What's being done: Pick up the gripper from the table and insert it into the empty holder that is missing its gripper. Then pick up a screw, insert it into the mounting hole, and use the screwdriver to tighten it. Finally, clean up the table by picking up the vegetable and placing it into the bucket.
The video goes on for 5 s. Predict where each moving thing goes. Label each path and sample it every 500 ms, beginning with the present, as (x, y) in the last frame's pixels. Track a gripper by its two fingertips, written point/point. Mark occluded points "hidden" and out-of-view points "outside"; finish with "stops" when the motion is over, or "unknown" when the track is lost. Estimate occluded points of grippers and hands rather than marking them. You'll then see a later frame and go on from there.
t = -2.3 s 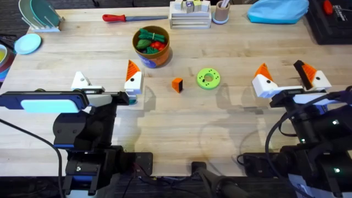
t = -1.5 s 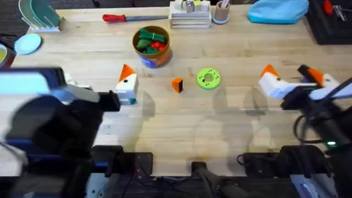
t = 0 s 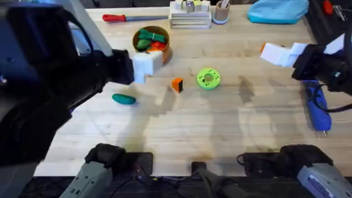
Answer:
left gripper: (108, 33)/(167, 48) (109, 30)/(168, 48) (115, 33)/(177, 58) (130, 51)/(183, 78) (144, 68)/(189, 98) (147, 71)/(190, 102) stops
right gripper: (261, 52)/(282, 48) (261, 52)/(282, 48) (261, 52)/(282, 48) (261, 52)/(282, 48) (261, 52)/(282, 48) (261, 52)/(282, 48) (261, 52)/(282, 48) (221, 58)/(245, 47) (184, 72)/(207, 56) (172, 87)/(186, 73) (173, 90)/(179, 78)

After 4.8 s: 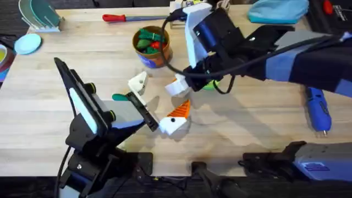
orange gripper fingertip with black pad: (178, 85) (178, 85) (175, 82) (179, 59) (169, 58) (163, 72) (157, 80) (154, 80) (150, 80) (150, 79) (147, 78)
right gripper: (172, 90)/(179, 76) (174, 91)/(178, 80) (175, 84)/(178, 80) (177, 59)/(180, 59) (167, 55)/(171, 59) (165, 67)/(168, 71) (161, 73)/(165, 78) (158, 73)/(162, 77) (153, 71)/(158, 76) (151, 70)/(155, 75) (148, 69)/(152, 74)

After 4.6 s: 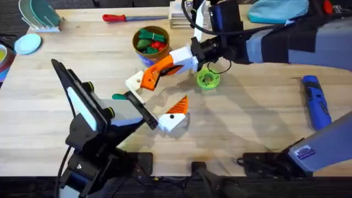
orange gripper fingertip with black pad: (150, 79) (146, 78) (140, 79) (135, 79) (134, 77) (134, 76) (134, 77) (136, 78) (137, 78) (139, 79) (142, 79)
left gripper: (142, 71)/(187, 95) (140, 71)/(186, 93) (135, 70)/(182, 89) (130, 69)/(178, 84) (129, 69)/(177, 83) (128, 69)/(177, 82) (128, 68)/(177, 82) (131, 69)/(179, 83) (132, 68)/(180, 84) (133, 68)/(181, 85) (135, 69)/(183, 88)
right gripper: (151, 70)/(155, 75) (147, 69)/(151, 74) (140, 69)/(145, 75) (134, 68)/(140, 74) (133, 66)/(138, 72) (133, 65)/(138, 71) (133, 66)/(138, 71) (136, 67)/(141, 73) (138, 67)/(143, 73) (140, 67)/(145, 73) (145, 64)/(151, 72)

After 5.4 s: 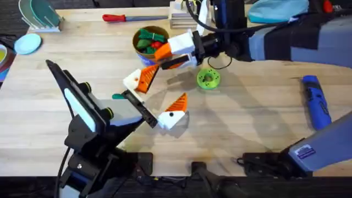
orange gripper fingertip with black pad: (146, 79) (150, 82) (150, 84) (150, 83) (150, 83) (150, 80) (145, 79) (142, 79) stops
left gripper: (140, 69)/(186, 92) (145, 71)/(190, 98) (146, 71)/(191, 99) (146, 71)/(190, 99) (146, 70)/(190, 100) (143, 71)/(188, 97) (139, 71)/(184, 91) (136, 71)/(183, 89) stops
right gripper: (155, 58)/(162, 67) (155, 66)/(160, 73) (150, 75)/(154, 79) (150, 75)/(154, 79) (150, 74)/(155, 78) (150, 70)/(155, 76) (146, 70)/(151, 76) (142, 70)/(148, 77) (139, 70)/(145, 78) stops

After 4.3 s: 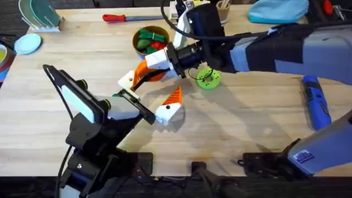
orange gripper fingertip with black pad: (139, 80) (140, 80) (141, 79) (142, 80) (142, 80) (145, 79) (153, 82) (160, 86) (159, 87) (158, 86) (157, 80)
left gripper: (133, 70)/(180, 86) (134, 70)/(181, 87) (135, 69)/(183, 88) (136, 69)/(183, 89) (137, 69)/(184, 90) (139, 69)/(185, 92) (168, 70)/(191, 102) (176, 75)/(196, 111) (174, 76)/(195, 111) (160, 75)/(194, 107) (147, 72)/(191, 100)
right gripper: (137, 70)/(143, 78) (138, 70)/(145, 78) (138, 69)/(148, 78) (139, 69)/(149, 79) (139, 70)/(150, 80) (147, 63)/(155, 71) (163, 61)/(170, 70) (166, 68)/(170, 74) (164, 75)/(167, 80) (162, 77)/(166, 81) (163, 71)/(167, 75)

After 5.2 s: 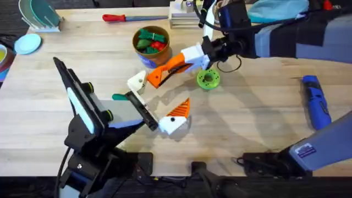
orange gripper fingertip with black pad: (157, 77) (151, 75) (145, 72) (148, 70) (154, 64) (158, 70) (156, 77) (154, 83) (154, 84) (155, 85) (151, 83)
left gripper: (145, 71)/(189, 97) (140, 70)/(186, 93) (135, 69)/(182, 89) (137, 68)/(184, 90) (142, 70)/(187, 94) (142, 70)/(187, 94) (142, 70)/(187, 93) (143, 71)/(188, 95) (147, 73)/(190, 101) (152, 75)/(193, 107) (147, 73)/(191, 101)
right gripper: (164, 68)/(168, 72) (158, 67)/(162, 72) (152, 67)/(157, 71) (156, 65)/(160, 70) (162, 59)/(166, 64) (167, 64)/(170, 69) (165, 70)/(168, 75) (162, 76)/(165, 81) (160, 77)/(164, 82) (158, 78)/(162, 83) (156, 76)/(160, 81)

